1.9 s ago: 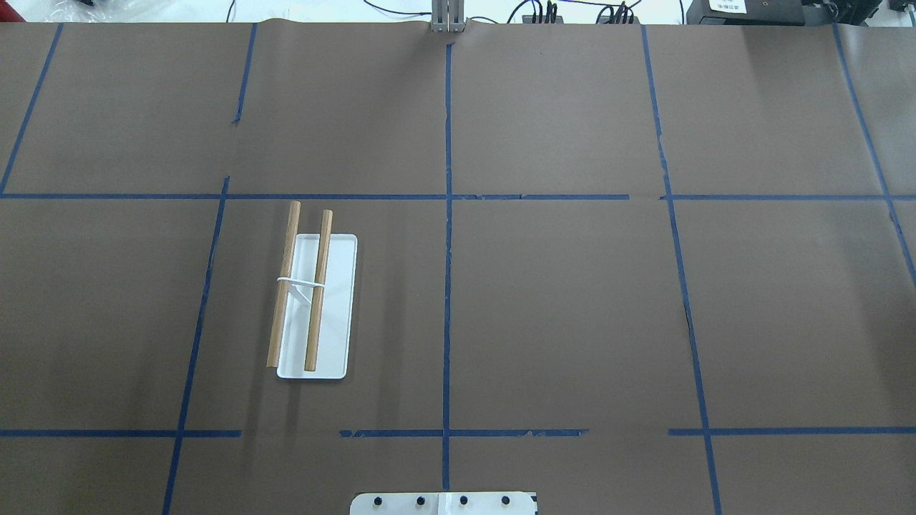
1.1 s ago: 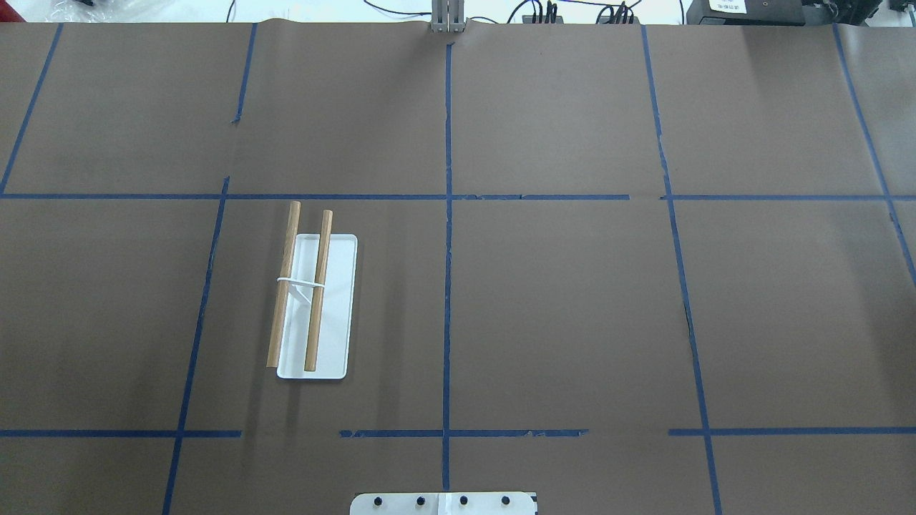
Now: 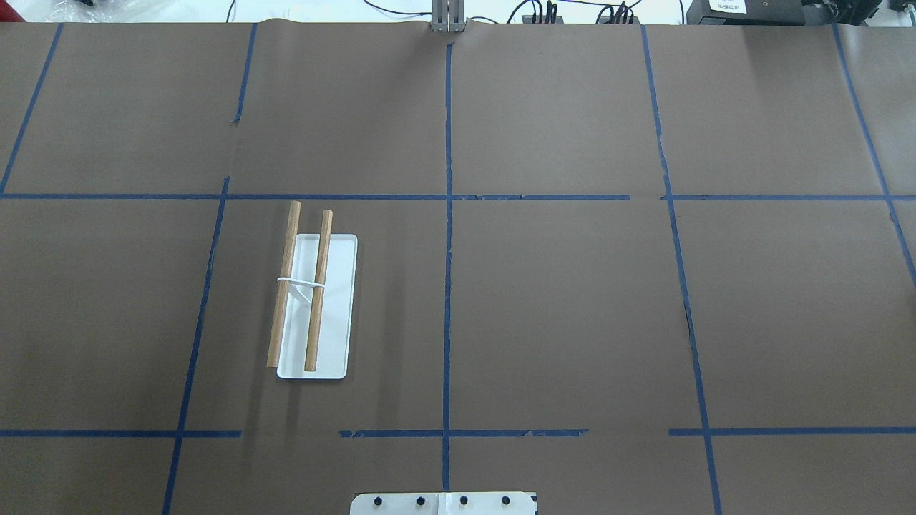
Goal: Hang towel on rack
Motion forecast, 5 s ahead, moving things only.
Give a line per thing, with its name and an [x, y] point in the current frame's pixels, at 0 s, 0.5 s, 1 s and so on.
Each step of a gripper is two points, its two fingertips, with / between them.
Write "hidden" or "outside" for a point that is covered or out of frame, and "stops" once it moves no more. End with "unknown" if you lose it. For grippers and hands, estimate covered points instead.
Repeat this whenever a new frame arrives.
purple towel: hidden hidden hidden hidden hidden hidden [906, 132] [753, 105] [642, 134] [542, 174] [495, 196]
robot's left gripper: outside outside outside outside outside outside outside outside outside/[29, 75] [142, 85]/[175, 65] [278, 104]/[309, 73]
robot's right gripper: outside outside outside outside outside outside outside [777, 78]/[780, 76] [635, 121]/[637, 119] [549, 164]/[551, 161] [508, 183]/[511, 180]

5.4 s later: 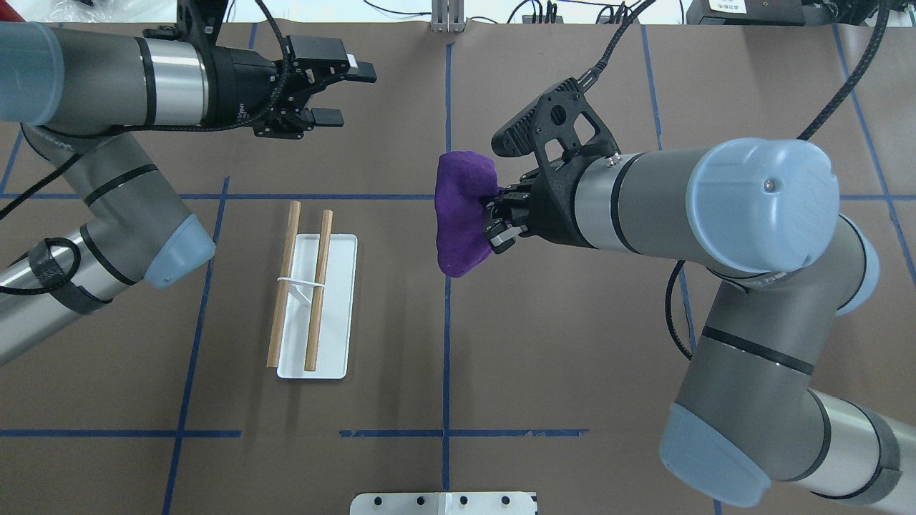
purple towel: [464, 212] [457, 215] [454, 215] [452, 217] [452, 220] [454, 222] [455, 223] [455, 222] [443, 212] [438, 196] [420, 173]
robot's left gripper: [342, 116]/[372, 76] [389, 147]/[423, 107] [434, 168]/[472, 130] [445, 179]/[485, 144] [447, 190]/[487, 157] [449, 197]/[485, 169] [467, 192]/[476, 185] [472, 187]/[474, 186] [471, 182]/[472, 181] [464, 156]/[465, 155] [448, 122]/[449, 121]
robot's right gripper: [487, 202]/[490, 199] [480, 207]/[483, 204] [473, 208]/[476, 205] [472, 210]/[474, 207] [474, 211]/[476, 208] [475, 211]/[478, 208] [475, 212]/[478, 209] [475, 213]/[478, 210] [467, 227]/[499, 197] [508, 257]/[560, 208] [621, 248]/[675, 207]

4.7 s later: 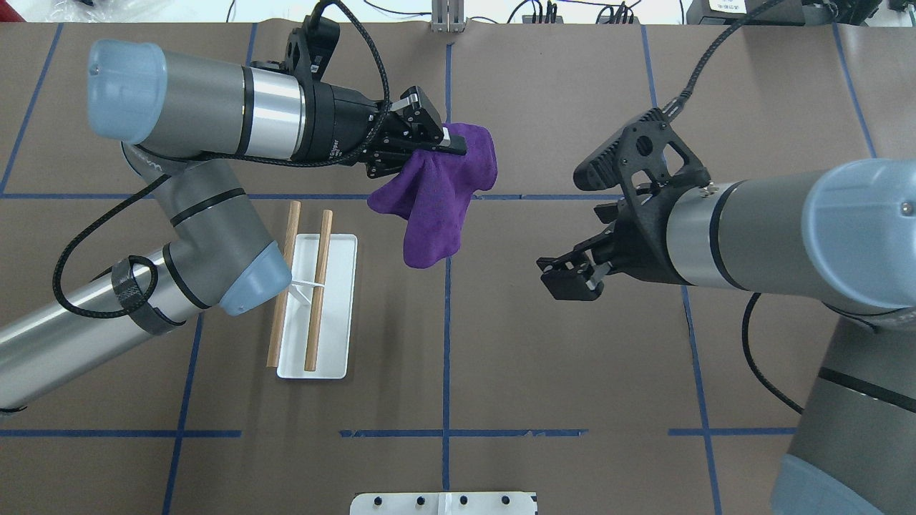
purple towel: [437, 190] [411, 163] [401, 185] [379, 220] [352, 246] [321, 260] [297, 261] [298, 265] stops
robot's left gripper: [463, 148]/[464, 147] [428, 108]/[429, 107] [399, 118]/[400, 117] [373, 168]/[374, 167] [350, 201]/[351, 200] [296, 211]/[296, 210] [245, 218]/[246, 217] [236, 233]/[253, 220] [218, 239]/[265, 212] [194, 207]/[251, 189] [134, 155]/[197, 148]
robot's right gripper: [545, 263]/[597, 215] [658, 232]/[714, 196] [704, 199]/[763, 173] [712, 198]/[771, 174] [712, 198]/[772, 175] [709, 197]/[768, 174] [708, 197]/[766, 173] [707, 196]/[765, 173] [720, 196]/[780, 175] [765, 197]/[830, 180] [854, 209]/outside

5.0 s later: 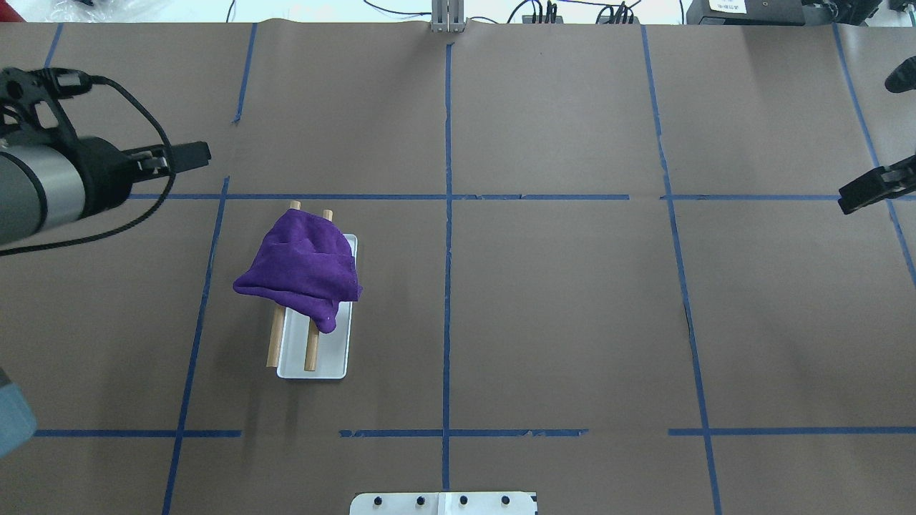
robot's left gripper: [141, 160]/[204, 152] [46, 129]/[120, 134] [41, 163]/[119, 171] outside/[10, 161] outside outside outside outside outside outside outside
robot's right gripper: [844, 208]/[910, 189] outside outside outside outside outside outside outside outside outside outside

